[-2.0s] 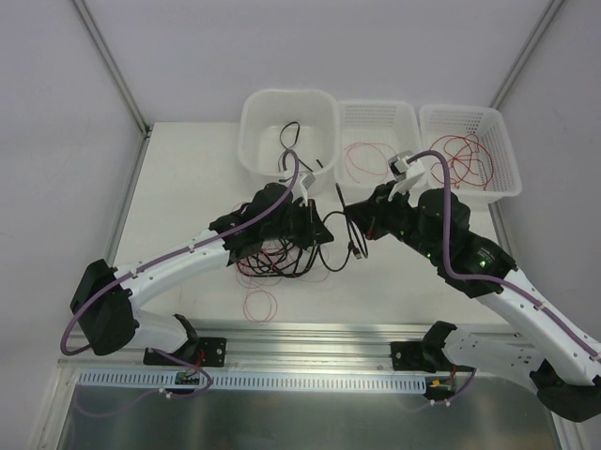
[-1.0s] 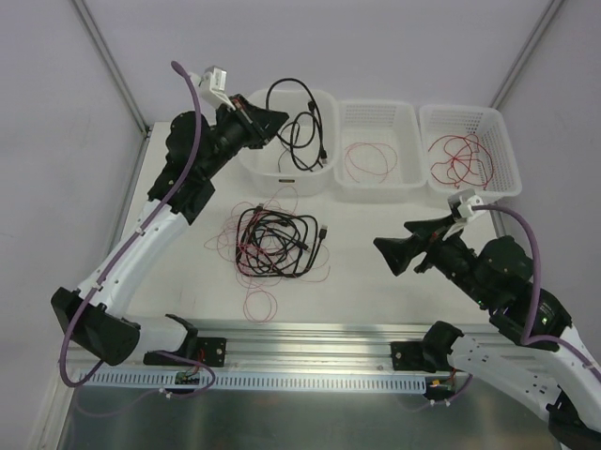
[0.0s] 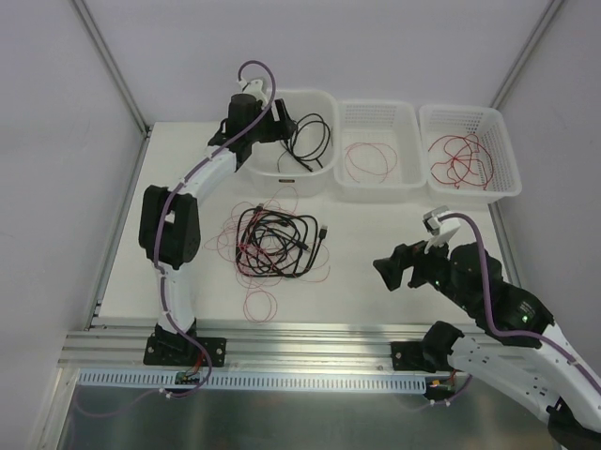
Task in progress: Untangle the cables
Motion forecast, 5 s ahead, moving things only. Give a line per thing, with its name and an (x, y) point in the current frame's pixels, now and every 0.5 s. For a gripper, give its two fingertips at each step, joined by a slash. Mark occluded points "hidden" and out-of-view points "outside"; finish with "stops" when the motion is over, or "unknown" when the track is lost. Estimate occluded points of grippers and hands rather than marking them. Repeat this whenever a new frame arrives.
long black cable: (272, 238) (272, 238) (272, 238) (272, 238) (272, 238) (274, 235) (295, 204) (315, 195) (319, 197) (320, 201) (305, 204)
robot's left gripper: (275, 128)/(296, 126) (234, 143)/(266, 145) (216, 242)/(246, 244) (203, 248)/(235, 248) (202, 248)/(235, 247) (203, 249)/(235, 248) (218, 244)/(248, 248) (271, 227)/(291, 247) (268, 216)/(293, 229) (264, 219)/(290, 231) (284, 208)/(284, 208)
robot's right gripper: (375, 261)/(406, 247) (351, 259)/(383, 247) (312, 246)/(329, 236) (288, 244)/(297, 238) (289, 243)/(295, 238) (301, 233)/(301, 233) (367, 158)/(367, 158) (390, 149)/(390, 149) (401, 156)/(401, 156) (399, 161)/(399, 161) (377, 193)/(379, 192)

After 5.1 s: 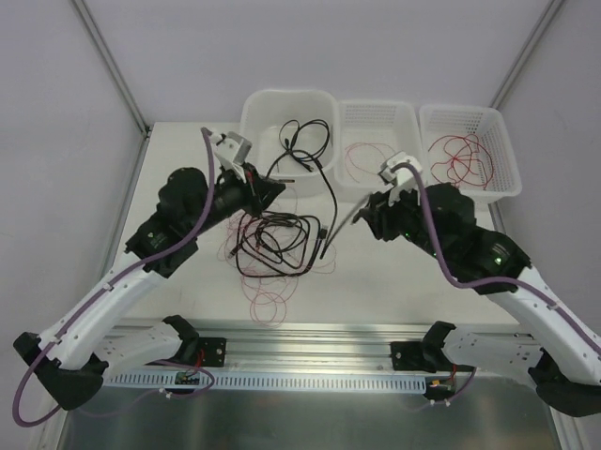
long black cable: (300, 204) (297, 164) (294, 153) (285, 154) (289, 177) (291, 203) (290, 222) (287, 212) (291, 191) (301, 139) (319, 136)
thick black cable: (280, 245) (281, 246) (281, 246) (281, 246) (293, 253) (300, 258) stops
tangle of thin pink wire: (269, 261) (262, 263) (264, 263) (264, 263) (278, 273) (286, 278) stops
robot's left gripper: (285, 184)/(285, 184) (287, 101)/(288, 102) (298, 89)/(299, 90) (286, 95)/(287, 95) (265, 156)/(266, 156) (261, 186)/(262, 186) (267, 198)/(268, 198) (267, 197)/(268, 198) (268, 201)/(275, 204) (238, 177)/(274, 184) (209, 211)/(245, 218)
robot's right gripper: (362, 209)/(372, 202) (334, 233)/(359, 212) (291, 252)/(309, 229) (274, 251)/(275, 249) (306, 240)/(307, 239) (307, 245)/(308, 245) (317, 284)/(317, 284) (328, 252)/(328, 252) (309, 221)/(309, 221) (295, 137)/(295, 137) (292, 135)/(292, 135)

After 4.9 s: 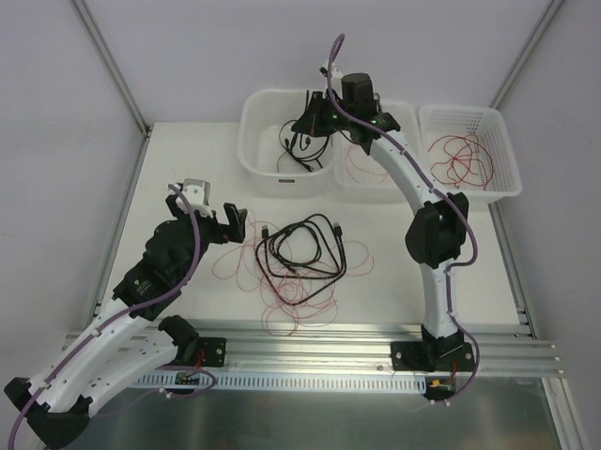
long black cable: (317, 133) (323, 143) (319, 156) (323, 157) (327, 159) (328, 155) (319, 136) (302, 131) (296, 145) (292, 154) (292, 154)
robot's left gripper: (209, 202)/(246, 208) (210, 212)/(246, 219) (211, 213)/(247, 220) (214, 213)/(249, 221) (214, 214)/(250, 221) (215, 214)/(250, 222) (214, 213)/(249, 221) (212, 213)/(248, 220) (214, 213)/(249, 221) (222, 216)/(256, 226) (239, 230)/(270, 241)
robot's right gripper: (293, 129)/(293, 129) (283, 131)/(284, 131) (279, 152)/(303, 146) (360, 127)/(392, 129) (367, 170)/(387, 179) (376, 164)/(376, 165) (371, 115)/(371, 115) (317, 102)/(317, 101) (288, 149)/(309, 139) (309, 133)/(339, 119) (327, 239)/(355, 224)

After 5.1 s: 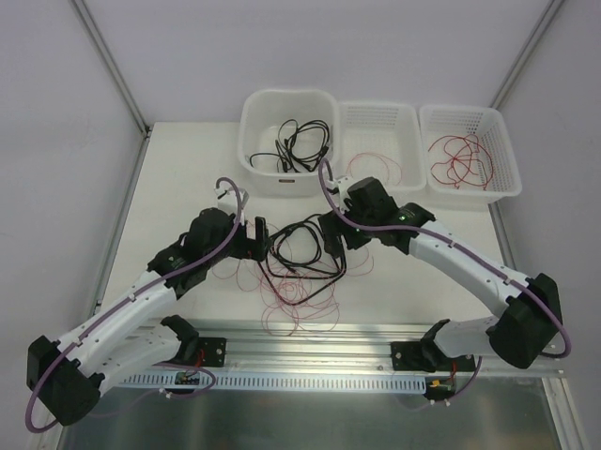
thick black cable: (300, 258) (301, 258) (302, 259) (303, 259) (323, 247) (321, 247) (321, 250) (323, 250) (325, 251) (326, 254) (345, 252)
tangle of thin pink wire: (286, 278) (289, 280) (292, 283) (295, 284) (287, 267) (285, 264) (293, 268) (295, 269) (297, 270) (302, 274) (312, 270)
robot's left gripper: (241, 234)/(271, 241) (241, 252)/(271, 253) (242, 264)/(270, 264) (261, 266)/(262, 265) (251, 237)/(253, 237) (252, 239)/(254, 239) (276, 245)/(278, 246) (281, 245)/(283, 246) (281, 245)/(283, 246) (276, 239)/(283, 243) (259, 234)/(282, 247)
robot's right gripper: (326, 248)/(352, 233) (314, 252)/(328, 245) (318, 252)/(324, 249) (333, 236)/(333, 236) (410, 240)/(410, 240) (399, 251)/(414, 252) (330, 242)/(348, 231) (290, 227)/(302, 207) (283, 234)/(289, 216) (282, 230)/(282, 229) (328, 206)/(329, 205)

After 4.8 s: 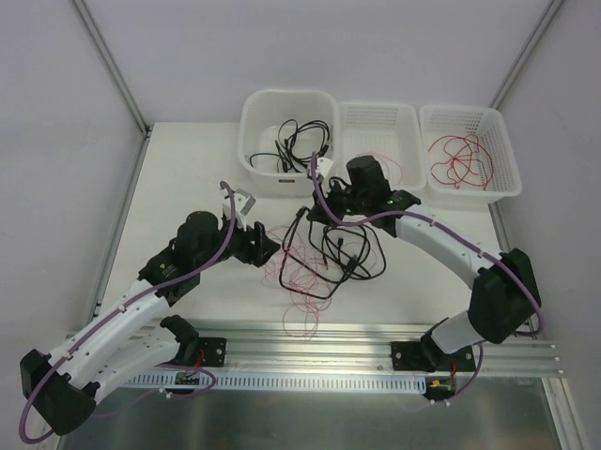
thick black cable: (332, 253) (363, 250) (370, 255) (371, 257) (371, 259) (373, 258) (383, 244) (373, 250) (370, 252) (367, 256) (351, 256)
tangle of thin pink wire: (306, 272) (320, 266) (325, 269) (325, 270) (325, 271) (326, 274) (332, 269) (330, 272) (329, 272) (329, 274) (322, 274)
robot's left gripper: (262, 234)/(280, 244) (272, 239)/(292, 255) (290, 222)/(308, 232) (309, 205)/(328, 205) (315, 223)/(327, 222) (314, 238)/(315, 238) (275, 252)/(282, 252) (295, 236)/(312, 256) (303, 245)/(311, 274) (325, 238)/(325, 239) (301, 188)/(302, 189)
robot's right gripper: (307, 216)/(308, 216) (362, 201)/(363, 201) (374, 207)/(374, 207) (370, 207)/(370, 207) (368, 204)/(368, 204) (380, 197)/(381, 196) (412, 183)/(412, 183) (397, 186)/(398, 186) (391, 188)/(392, 188) (381, 197)/(382, 197) (354, 225)/(379, 214)

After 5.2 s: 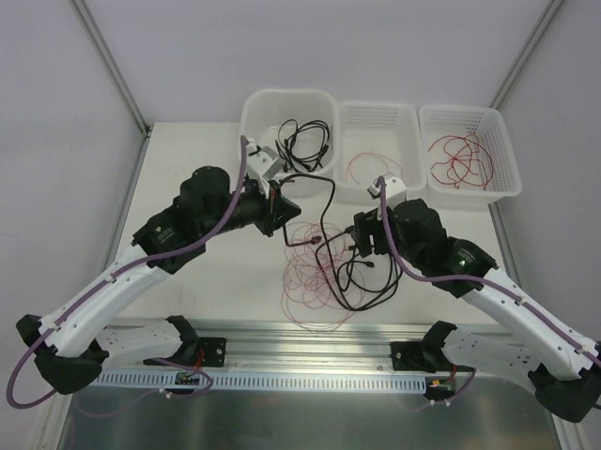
thick black cable: (344, 256) (334, 255) (322, 249) (317, 245) (313, 242) (324, 222) (337, 201) (327, 222) (317, 232) (315, 230) (311, 228)
tangle of thin pink wire: (318, 274) (313, 275) (309, 276) (303, 277) (298, 277) (302, 273) (307, 268) (292, 272) (265, 273) stops
robot's left gripper: (301, 208)/(301, 208) (293, 231)/(294, 231) (274, 220)/(275, 221) (255, 191)/(256, 192) (266, 188)/(267, 189) (262, 192)/(263, 193) (283, 209)/(284, 210) (300, 217)/(303, 222) (298, 206)/(312, 224) (307, 210)/(314, 215) (308, 214)/(309, 214)
robot's right gripper: (353, 233)/(376, 221) (313, 270)/(328, 256) (306, 270)/(319, 256) (328, 262)/(343, 252) (309, 271)/(322, 258) (316, 262)/(316, 262) (357, 202)/(357, 201) (313, 222)/(314, 221) (302, 238)/(302, 238) (298, 247)/(299, 247) (306, 256)/(315, 239)

